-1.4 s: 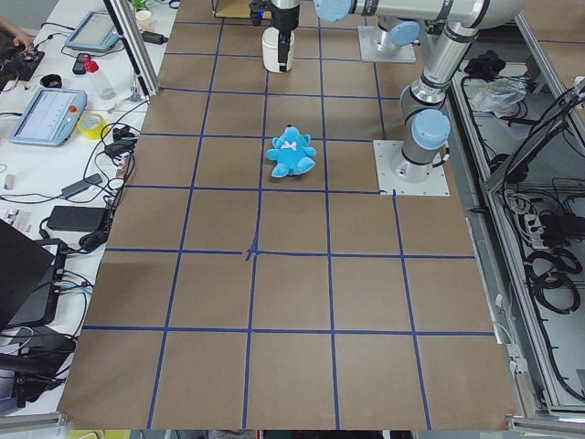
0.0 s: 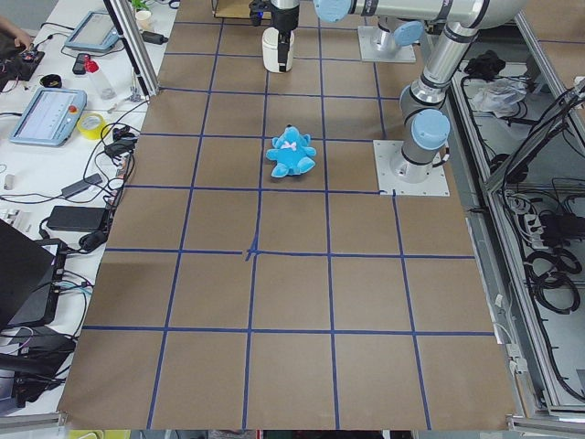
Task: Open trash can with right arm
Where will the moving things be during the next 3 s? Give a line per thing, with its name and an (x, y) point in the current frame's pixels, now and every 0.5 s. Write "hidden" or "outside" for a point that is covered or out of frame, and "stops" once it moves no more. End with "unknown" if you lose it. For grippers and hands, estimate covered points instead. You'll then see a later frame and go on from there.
white trash can lid: (278, 36) (278, 36) (278, 35) (278, 32) (278, 27) stops

